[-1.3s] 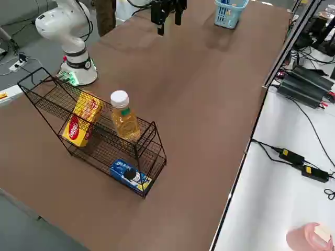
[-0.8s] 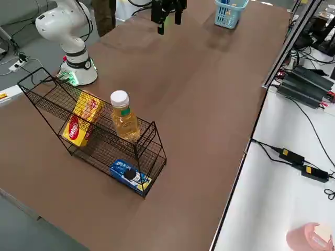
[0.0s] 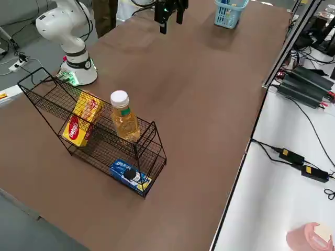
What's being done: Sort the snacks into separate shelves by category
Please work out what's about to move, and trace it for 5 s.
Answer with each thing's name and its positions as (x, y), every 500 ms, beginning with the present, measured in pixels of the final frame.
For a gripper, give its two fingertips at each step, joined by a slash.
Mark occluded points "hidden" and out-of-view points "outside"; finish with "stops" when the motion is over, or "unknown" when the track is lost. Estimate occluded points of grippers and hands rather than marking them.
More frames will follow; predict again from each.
robot's left gripper: outside outside outside outside outside outside outside (225, 0)/outside (226, 0)/outside outside outside
robot's right gripper: (164, 33)/(179, 24) (167, 33)/(181, 24) (170, 32)/(183, 22) (171, 32)/(184, 23) (171, 32)/(184, 22) (172, 32)/(185, 22) (172, 31)/(185, 22) (169, 32)/(182, 23) (171, 31)/(185, 22) (174, 30)/(187, 21) (176, 29)/(189, 20)

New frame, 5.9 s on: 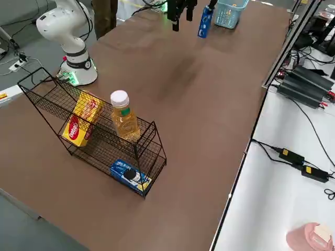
blue Oreo box: (205, 22) (199, 37) (194, 51) stops
robot's left gripper: (209, 12)/(211, 9) (192, 33)/(196, 30) (194, 41)/(197, 38) (194, 44)/(197, 40) (195, 44)/(199, 38) (213, 17)/(215, 12) outside outside outside outside (240, 0)/outside
robot's right gripper: (176, 30)/(189, 21) (176, 31)/(188, 21) (176, 31)/(188, 21) (176, 31)/(188, 21) (176, 31)/(188, 22) (176, 32)/(189, 22) (184, 27)/(195, 18) (194, 18)/(204, 10) (199, 21)/(206, 12) (200, 29)/(206, 21) (199, 36)/(204, 29)

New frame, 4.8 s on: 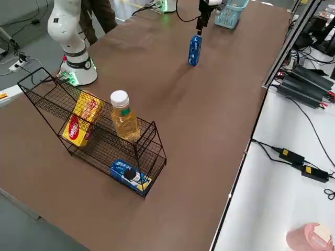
robot's left gripper: outside (237, 3)/outside (235, 6)/(227, 3) (233, 9)/(225, 6) (232, 13)/(224, 11) (231, 14)/(225, 12) (231, 14)/(227, 13) (231, 13)/(229, 13) (234, 6)/(231, 5) outside outside
robot's right gripper: (200, 34)/(205, 26) (199, 38)/(203, 32) (199, 40)/(203, 33) (197, 41)/(201, 34) (196, 42)/(200, 35) (195, 43)/(200, 36) (196, 45)/(200, 38) (196, 46)/(200, 39) (196, 47)/(200, 41) (197, 48)/(199, 44) (196, 50)/(197, 47)

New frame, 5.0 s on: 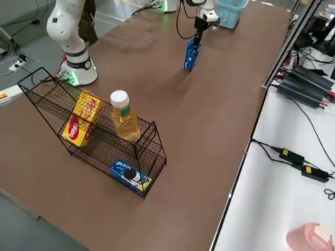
blue Oreo box: (192, 54) (182, 66) (172, 78) (161, 89) (153, 97) (145, 105) (138, 112) (132, 118) (127, 124) (121, 131) (115, 139)
yellow Nabati wafer box: hidden hidden hidden (236, 1) (236, 5) (236, 9) (236, 12) (236, 13) (235, 15) (233, 18) (229, 22)
robot's left gripper: outside outside outside outside (240, 4)/(237, 3) (239, 8)/(236, 6) (239, 8)/(235, 7) (238, 10)/(235, 9) (238, 10)/(235, 9) (234, 15)/(230, 14) (229, 21)/(226, 20)
robot's right gripper: (196, 50)/(197, 47) (189, 56)/(188, 52) (178, 75)/(175, 70) (173, 85)/(167, 81) (164, 100)/(158, 95) (156, 103)/(149, 98) (150, 111)/(143, 106) (148, 113)/(141, 109) (141, 121)/(133, 116) (135, 123)/(128, 118) (130, 129)/(123, 124)

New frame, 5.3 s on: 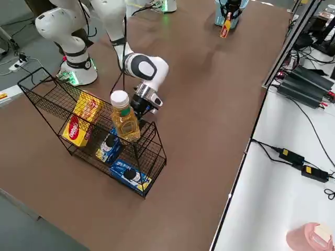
blue Oreo box: (112, 143) (113, 146) (113, 148) (112, 149) stops
yellow Nabati wafer box: (226, 25) (222, 29) (214, 35) (205, 42) (198, 48) (197, 52) (196, 56) (195, 60) (194, 63) stops
robot's left gripper: (229, 22)/(225, 21) (225, 25)/(221, 24) (219, 28)/(215, 28) (207, 35)/(203, 35) (200, 49)/(197, 48) (195, 57)/(191, 56) (196, 59)/(191, 59) (205, 53)/(192, 53) (233, 25)/(218, 26) outside outside
robot's right gripper: (126, 136)/(119, 131) (132, 137)/(118, 128) (137, 135)/(121, 126) (151, 120)/(143, 111) (158, 113)/(159, 101) (164, 109)/(170, 98) (172, 105)/(180, 92) (180, 103)/(188, 90) (194, 90)/(204, 79) (202, 72)/(214, 63) (205, 51)/(218, 44)

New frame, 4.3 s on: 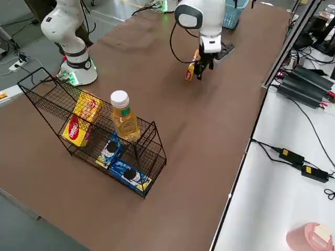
yellow Nabati wafer box: (193, 65) (193, 65) (193, 65) (193, 65) (193, 65) (193, 65) (193, 65) (194, 66) (195, 68) (193, 69) (184, 71)
robot's left gripper: (251, 6)/(236, 6) outside outside outside outside outside outside stops
robot's right gripper: (200, 78)/(211, 69) (206, 59)/(218, 52) (204, 44)/(218, 39) (197, 44)/(212, 44) (193, 48)/(207, 49) (196, 51)/(210, 53) (196, 55)/(210, 56) (195, 56)/(208, 57) (192, 57)/(204, 59) (194, 63)/(197, 64) (191, 64)/(195, 65)

